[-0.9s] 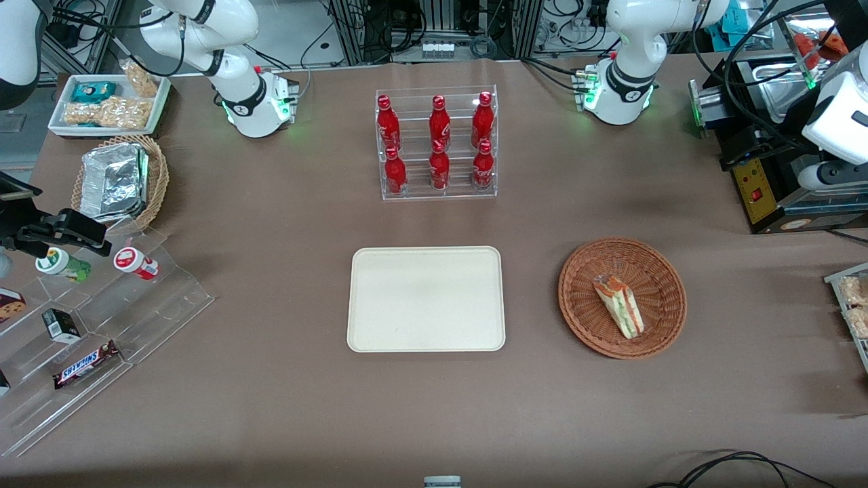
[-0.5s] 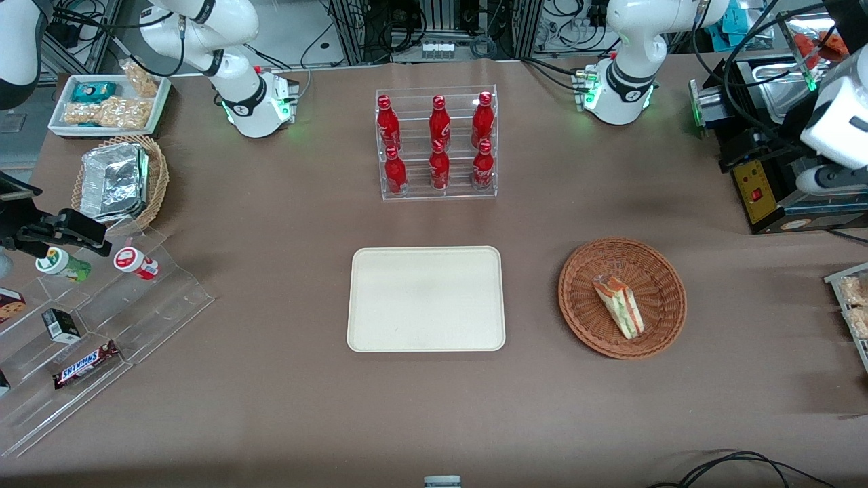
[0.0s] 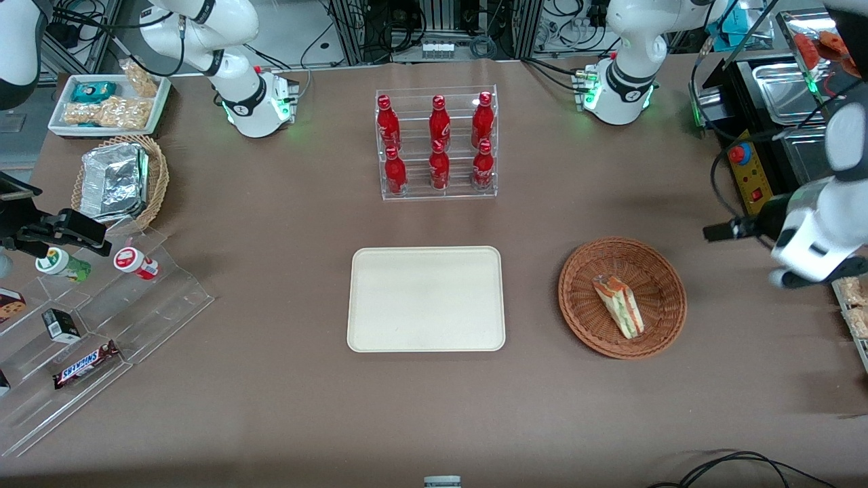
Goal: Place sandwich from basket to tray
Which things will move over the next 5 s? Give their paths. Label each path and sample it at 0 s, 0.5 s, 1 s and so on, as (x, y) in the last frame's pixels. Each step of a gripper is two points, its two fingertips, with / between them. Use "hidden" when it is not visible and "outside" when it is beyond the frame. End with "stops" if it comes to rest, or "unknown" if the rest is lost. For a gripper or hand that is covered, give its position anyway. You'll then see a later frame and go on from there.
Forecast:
wrapped triangular sandwich: (618, 306) (618, 306) (618, 306) (618, 306) (618, 306) (613, 305) (580, 284) (524, 280) (463, 291) (423, 298) (422, 298)
gripper: (706, 233)/(753, 222) (667, 278)/(703, 258) (620, 311)/(649, 285) (620, 315)/(648, 289) (607, 319)/(634, 294) (604, 313)/(617, 298) (594, 282)/(599, 278) (501, 257)/(507, 256) (442, 281)/(448, 281) (412, 289)/(430, 288) (418, 308)/(456, 303)

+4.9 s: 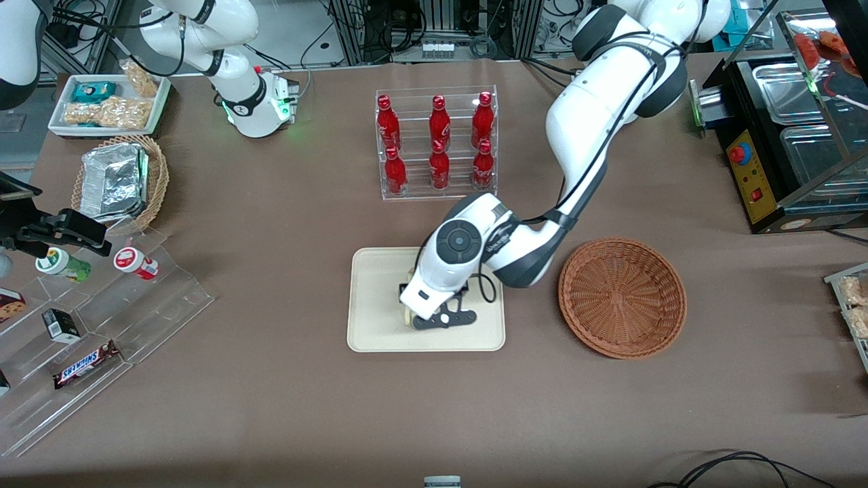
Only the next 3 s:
gripper: (412, 301)/(443, 298) (498, 295)/(543, 290) (636, 230)/(687, 230) (684, 176)/(738, 171) (689, 160)/(745, 157) (700, 160)/(756, 156) (740, 160)/(796, 155)

